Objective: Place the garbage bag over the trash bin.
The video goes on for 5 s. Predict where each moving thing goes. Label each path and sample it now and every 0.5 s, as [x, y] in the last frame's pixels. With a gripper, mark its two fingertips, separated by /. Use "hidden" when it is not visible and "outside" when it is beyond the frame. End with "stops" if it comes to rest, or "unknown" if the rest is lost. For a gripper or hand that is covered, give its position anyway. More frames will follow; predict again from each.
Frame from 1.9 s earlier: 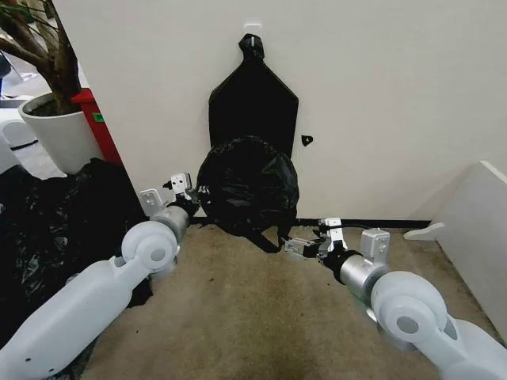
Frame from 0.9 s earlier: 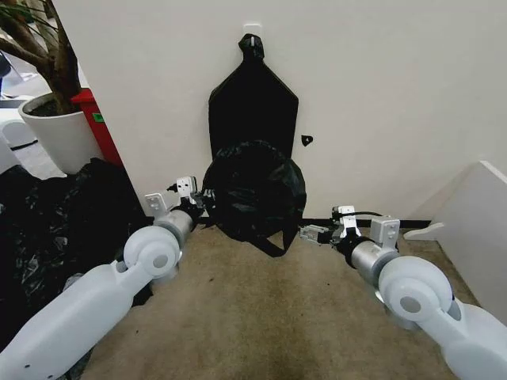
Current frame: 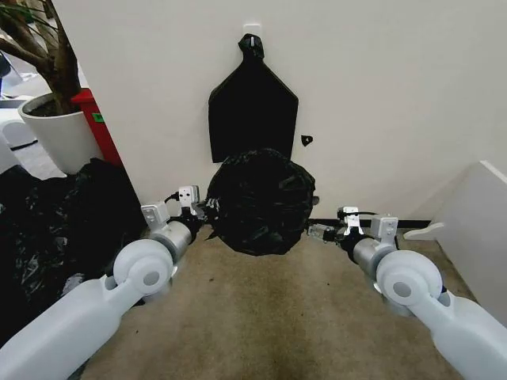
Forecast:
black garbage bag: [261, 202] [258, 193] [244, 195] [252, 217] [258, 232] [259, 238] [259, 246] [251, 247] [255, 247] [260, 253] [265, 260]
white trash bin: [261, 204] [260, 197] [246, 199] [254, 216] [260, 227] [263, 231] [263, 238] [255, 241] [259, 240] [264, 245] [271, 249]
robot's left gripper: [219, 193]/[219, 193] [218, 185]/[219, 185] [207, 189]/[207, 189] [215, 193]/[216, 193] [231, 196]/[231, 196] [234, 196]/[235, 197] [233, 203]/[233, 204] [225, 207]/[225, 208] [228, 205]/[229, 205] [236, 209]/[236, 210] [243, 211]/[243, 212]
robot's right gripper: [334, 219]/[306, 219] [332, 228]/[305, 228] [336, 205]/[310, 205] [352, 175]/[330, 169] [318, 206]/[299, 201] [321, 209]/[300, 204] [332, 205]/[311, 200] [319, 204]/[298, 203] [314, 212]/[293, 213] [322, 210]/[301, 209] [332, 212]/[311, 209]

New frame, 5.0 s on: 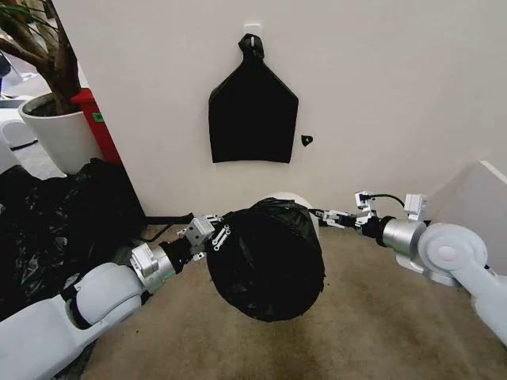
black garbage bag: [265, 260] [254, 241] [269, 233] [284, 235] [296, 235] [298, 228] [300, 223] [302, 222] [304, 221] [305, 219] [304, 217]
white trash bin: [271, 249] [256, 237] [269, 234] [283, 235] [295, 236] [297, 230] [299, 225] [301, 224] [303, 223] [304, 221] [303, 219]
robot's left gripper: [243, 211]/[243, 212] [220, 208]/[220, 208] [229, 220]/[230, 220] [255, 222]/[255, 222] [258, 214]/[258, 214] [262, 207]/[262, 207] [259, 202]/[259, 202] [264, 200]/[265, 200] stops
robot's right gripper: [332, 212]/[311, 209] [347, 187]/[324, 185] [306, 201]/[281, 208] [302, 216]/[294, 216] [297, 223]/[297, 223] [284, 229]/[284, 229] [300, 218]/[299, 218] [292, 218]/[292, 218] [302, 215]/[302, 215] [287, 221]/[287, 221] [292, 212]/[292, 212]

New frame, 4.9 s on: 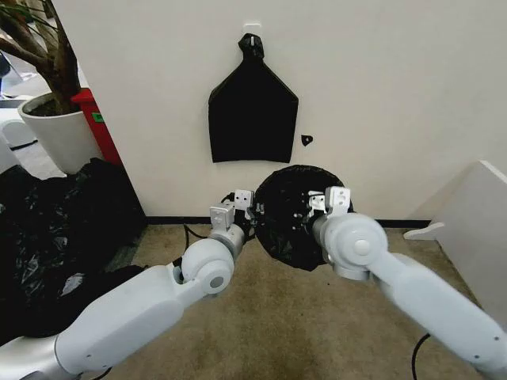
black garbage bag: [303, 217] [304, 216] [300, 218] [302, 217] [299, 216] [290, 211] [292, 210] [292, 213] [285, 213] [278, 212] [275, 210]
white trash bin: [303, 219] [303, 218] [300, 219] [302, 219] [299, 218] [290, 214] [292, 213] [292, 215] [285, 215] [278, 215] [275, 212]
robot's left gripper: [262, 197]/[262, 197] [262, 197]/[262, 197] [259, 197]/[259, 197] [258, 196]/[259, 196] [257, 196]/[258, 196] [244, 193]/[244, 193] [250, 191]/[251, 191] [251, 191]/[251, 192] [236, 194]/[237, 194] [235, 196]/[235, 196] [231, 193]/[231, 193]
robot's right gripper: [296, 216]/[296, 216] [283, 211]/[283, 211] [286, 207]/[286, 207] [284, 210]/[284, 210] [280, 207]/[280, 207] [277, 205]/[277, 205] [280, 209]/[280, 209] [278, 205]/[278, 205] [266, 197]/[266, 197] [273, 198]/[273, 198] [263, 201]/[263, 201]

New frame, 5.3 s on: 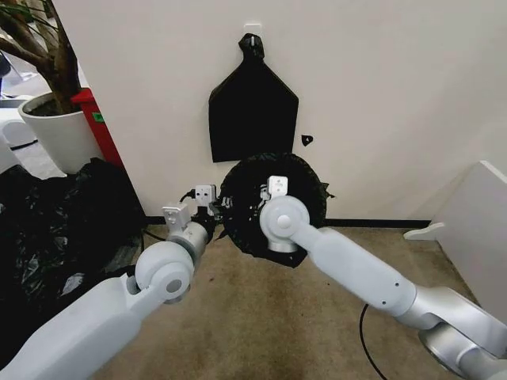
black garbage bag: [273, 208] [274, 206] [275, 203] [276, 203] [276, 202] [273, 204] [274, 204] [273, 204] [267, 197] [261, 189] [257, 186]
white trash bin: [273, 211] [274, 209] [275, 207] [276, 206] [276, 205] [273, 207] [274, 207] [273, 207] [268, 201] [262, 194] [258, 191]
robot's left gripper: [231, 190]/[231, 190] [233, 186]/[233, 186] [233, 185]/[233, 185] [237, 182]/[237, 182] [232, 185]/[232, 185] [230, 185]/[230, 185] [231, 186]/[232, 186] [229, 185]/[230, 185] [221, 184]/[221, 184] [216, 181]/[216, 181] [217, 177]/[217, 177]
robot's right gripper: [259, 210]/[258, 210] [258, 199]/[258, 199] [272, 203]/[272, 203] [266, 205]/[266, 205] [262, 200]/[262, 200] [273, 203]/[273, 203] [257, 195]/[257, 195] [260, 194]/[259, 194] [249, 190]/[249, 190] [246, 197]/[246, 197] [250, 192]/[250, 192]

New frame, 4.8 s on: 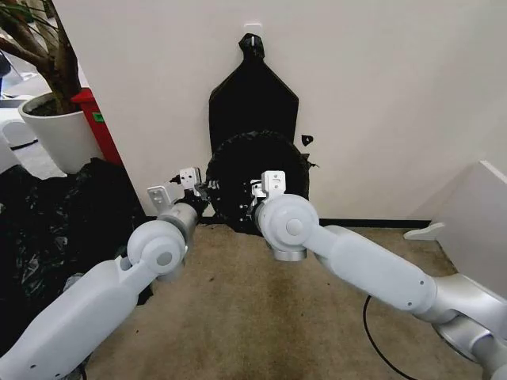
black garbage bag: [257, 184] [255, 189] [254, 189] [253, 185] [258, 182] [263, 179] [267, 177] [256, 189] [256, 218] [254, 243] [254, 250]
white trash bin: [259, 189] [257, 194] [257, 196] [259, 196] [265, 193] [273, 190] [276, 188] [262, 194] [258, 218] [259, 239] [261, 242]
robot's left gripper: [217, 176]/[217, 176] [215, 182]/[216, 182] [213, 195]/[214, 195] [218, 201]/[219, 201] [224, 202]/[224, 201] [231, 197]/[231, 197] [235, 195]/[236, 195] [222, 196]/[223, 196] [224, 199]/[224, 199] [232, 204]/[232, 205] [239, 206]/[240, 206]
robot's right gripper: [247, 208]/[247, 208] [256, 168]/[256, 168] [308, 159]/[303, 159] [327, 222]/[312, 215] [316, 219]/[301, 202] [322, 232]/[307, 217] [324, 228]/[308, 215] [331, 231]/[313, 221] [353, 182]/[339, 167] [331, 198]/[315, 194] [315, 216]/[298, 215]

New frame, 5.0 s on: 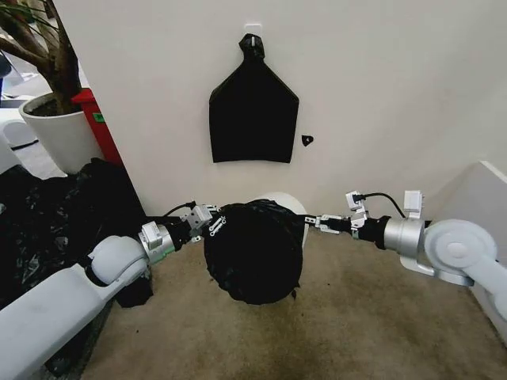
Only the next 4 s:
black garbage bag: [254, 250] [261, 255] [265, 256] [272, 255] [278, 255] [274, 251] [262, 238] [258, 225] [267, 241]
white trash bin: [261, 242] [267, 247] [273, 247] [279, 247] [285, 247] [280, 244] [265, 235] [259, 226] [268, 247]
robot's left gripper: [239, 206]/[240, 206] [246, 206]/[246, 206] [250, 207]/[250, 207] [263, 205]/[263, 205] [267, 206]/[268, 207] [267, 204]/[267, 205] [247, 204]/[248, 205] [219, 215]/[219, 215] [227, 242]/[227, 242]
robot's right gripper: [315, 216]/[298, 215] [321, 215]/[302, 214] [325, 205]/[306, 203] [310, 212]/[290, 211] [321, 211]/[302, 209] [321, 210]/[302, 208] [321, 199]/[304, 195] [333, 182]/[314, 174] [333, 181]/[306, 176]

